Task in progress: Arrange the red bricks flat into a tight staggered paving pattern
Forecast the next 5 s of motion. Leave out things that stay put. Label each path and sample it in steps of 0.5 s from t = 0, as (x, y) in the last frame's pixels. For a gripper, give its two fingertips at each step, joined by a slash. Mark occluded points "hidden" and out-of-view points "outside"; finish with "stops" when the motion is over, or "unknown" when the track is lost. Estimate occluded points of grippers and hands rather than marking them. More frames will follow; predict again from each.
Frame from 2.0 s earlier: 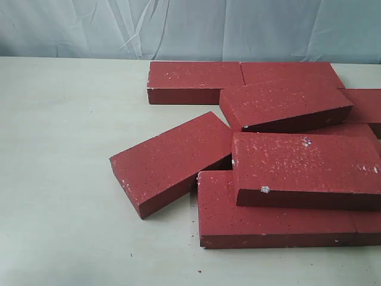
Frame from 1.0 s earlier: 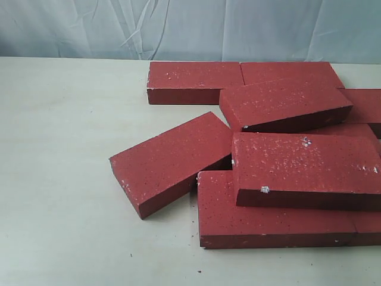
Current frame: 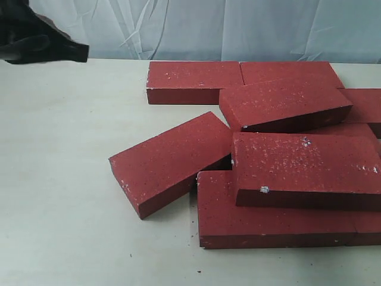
red brick with white speckles: (310, 170) (310, 170) (310, 170) (310, 170) (310, 170) (309, 166) (308, 156) (245, 126) (149, 98) (106, 106) (88, 111)
robot's left gripper: (67, 42)/(67, 42) (139, 89)/(139, 89) (180, 135)/(180, 136) (202, 146)/(202, 146) (224, 150)/(224, 150) (230, 155)/(230, 155) (232, 163)/(232, 163) (162, 122)/(162, 122) (69, 85)/(69, 85) (28, 99)/(28, 99) (22, 108)/(23, 108)
robot's right gripper: outside outside outside outside outside (376, 160)/(376, 160) (369, 161)/(369, 161) (307, 104)/(307, 104) (202, 86)/(202, 86) (148, 92)/(148, 92) (146, 98)/(146, 98)

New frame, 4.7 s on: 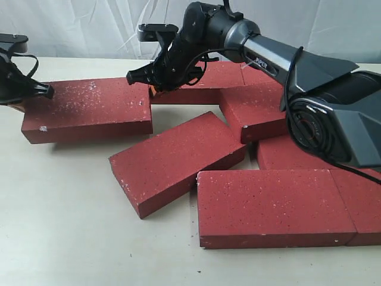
red brick: (285, 107) (285, 107) (285, 107) (285, 107) (285, 107) (285, 107) (285, 107) (285, 107) (289, 102) (280, 83) (205, 74)
robot's left gripper: (35, 109)/(35, 109) (0, 111)/(1, 111) (11, 86)/(12, 86) (69, 76)/(70, 76) (135, 94)/(135, 94) (190, 116)/(190, 116) (212, 119)/(212, 119) (221, 111)/(221, 111) (228, 112)/(228, 112) (229, 82)/(229, 82) (139, 80)/(139, 80)
robot's right gripper: (148, 97)/(148, 97) (156, 96)/(156, 96) (176, 86)/(176, 86) (230, 86)/(230, 86) (327, 65)/(327, 65) (365, 72)/(366, 72) (354, 87)/(354, 87) (345, 98)/(345, 98) (341, 100)/(341, 100) (347, 75)/(347, 75) (264, 63)/(264, 63)

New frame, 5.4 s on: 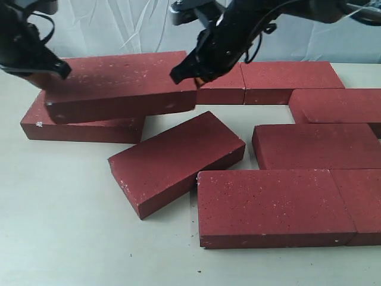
red brick: (121, 86) (43, 142) (24, 157) (26, 149) (29, 179) stops
red brick: (177, 161) (177, 161) (166, 147) (173, 158) (173, 158) (173, 158) (173, 158) (173, 158) (174, 156) (182, 141) (188, 131)
robot's left gripper: (55, 85)/(55, 85) outside outside outside outside (49, 112)/(50, 112) (103, 146)/(103, 146) (127, 206)/(127, 207) (133, 204)/(133, 204) (140, 177)/(141, 177) (142, 150)/(142, 151)
robot's right gripper: (191, 85)/(191, 85) (116, 143)/(116, 143) (95, 169)/(95, 169) (95, 159)/(95, 159) (97, 162)/(97, 162) (177, 122)/(177, 121) (205, 162)/(205, 162) (210, 114)/(210, 114) (227, 112)/(227, 112) (234, 115)/(234, 115) (246, 112)/(246, 112)

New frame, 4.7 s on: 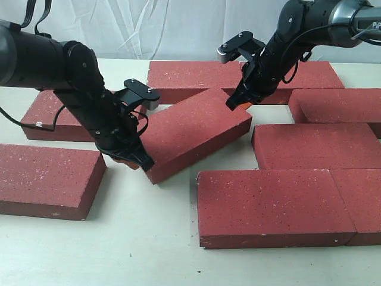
red brick with white speckles: (86, 114) (87, 112) (88, 107) (89, 105) stops
red brick: (185, 134) (190, 129) (186, 121) (184, 122) (185, 127) (184, 128) (184, 128) (184, 128) (188, 127) (196, 121) (198, 115)
robot's left gripper: (140, 165)/(140, 165) (142, 146)/(142, 146) (133, 139)/(134, 139) (123, 130)/(123, 130) (123, 128)/(123, 128) (99, 130)/(99, 130) (111, 137)/(111, 137) (124, 140)/(124, 140) (127, 134)/(127, 134) (141, 117)/(141, 117) (141, 119)/(141, 119)
robot's right gripper: (239, 110)/(239, 110) (248, 112)/(248, 112) (245, 116)/(245, 116) (242, 117)/(242, 117) (252, 120)/(252, 120) (224, 136)/(224, 136) (204, 153)/(204, 153) (205, 152)/(205, 152) (209, 144)/(209, 144) (206, 136)/(206, 136) (204, 133)/(204, 133)

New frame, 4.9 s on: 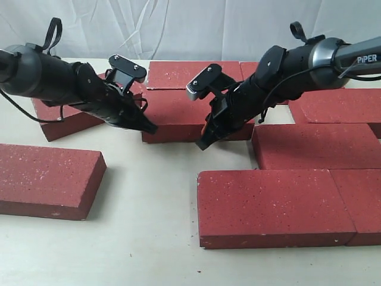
red brick: (198, 115) (199, 116) (199, 115) (199, 114) (201, 114) (203, 115) (211, 116) (212, 116) (218, 115) (223, 115) (233, 114)
robot's left gripper: (141, 121)/(141, 121) (132, 123)/(132, 123) (131, 127)/(131, 127) (132, 126)/(133, 126) (144, 123)/(144, 123) (147, 125)/(147, 125) (155, 127)/(156, 127) (149, 120)/(149, 120) (152, 113)/(152, 113) (167, 109)/(167, 109) (181, 109)/(181, 109)
robot's right gripper: (206, 135)/(206, 135) (203, 139)/(203, 139) (205, 136)/(205, 136) (204, 135)/(204, 135) (226, 129)/(226, 129) (257, 118)/(257, 118) (257, 117)/(257, 117) (285, 97)/(285, 97) stops

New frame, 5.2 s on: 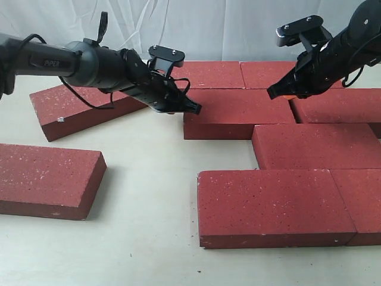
red brick: (29, 179) (29, 179) (29, 179) (29, 179) (29, 179) (29, 179) (31, 178) (35, 175) (48, 163) (99, 154) (105, 160)
red brick: (238, 113) (248, 113) stops
robot's left gripper: (186, 108)/(186, 109) (196, 110)/(196, 110) (187, 117)/(187, 117) (142, 83)/(142, 83) (48, 69)/(48, 69) outside outside outside outside (38, 149)/(38, 149) (44, 148)/(44, 148)
robot's right gripper: (287, 96)/(287, 96) (287, 95)/(287, 95) (286, 94)/(286, 94) (280, 92)/(280, 92) (231, 100)/(232, 100) (167, 136)/(167, 136) (121, 168)/(121, 168) (103, 176)/(103, 176) (121, 158)/(121, 158) (170, 148)/(170, 148) (191, 144)/(191, 144)

